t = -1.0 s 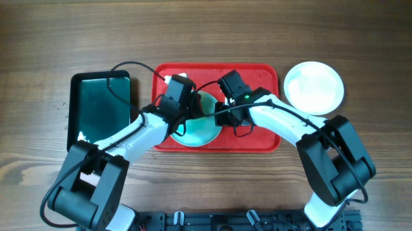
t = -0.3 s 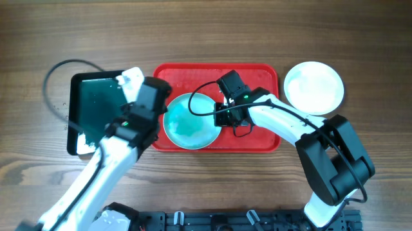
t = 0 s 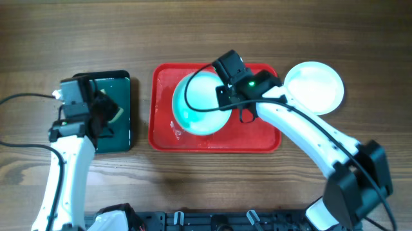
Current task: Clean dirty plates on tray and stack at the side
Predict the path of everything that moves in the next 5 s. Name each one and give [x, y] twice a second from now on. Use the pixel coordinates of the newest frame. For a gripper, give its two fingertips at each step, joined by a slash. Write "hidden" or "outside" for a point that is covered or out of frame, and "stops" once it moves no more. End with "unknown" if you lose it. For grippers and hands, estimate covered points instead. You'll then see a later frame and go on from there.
light teal plate: [202, 103] [216, 90] [231, 78] [248, 69] [272, 75] [296, 82] [315, 87] stops
green sponge: [110, 108] [108, 112] [105, 116] [104, 119] stops
robot's left gripper: [102, 103]/[102, 103] [101, 112]/[101, 111] [93, 128]/[110, 104] stops
robot's right gripper: [230, 96]/[230, 96] [201, 68]/[202, 68] [219, 78]/[219, 78] [292, 70]/[293, 70] [331, 90]/[344, 101] [310, 93]/[331, 104] [283, 120]/[302, 145] [278, 111]/[302, 119] [290, 118]/[319, 115] [293, 118]/[329, 116] [293, 118]/[329, 116]

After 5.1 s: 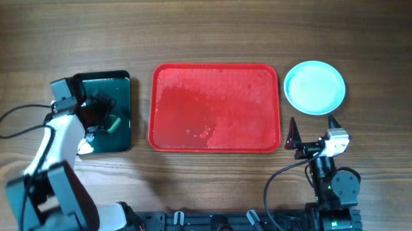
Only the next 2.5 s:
robot's left gripper: [92, 124]/[108, 100] [85, 105]/[118, 94] [101, 122]/[133, 117] [102, 123]/[136, 120] stops

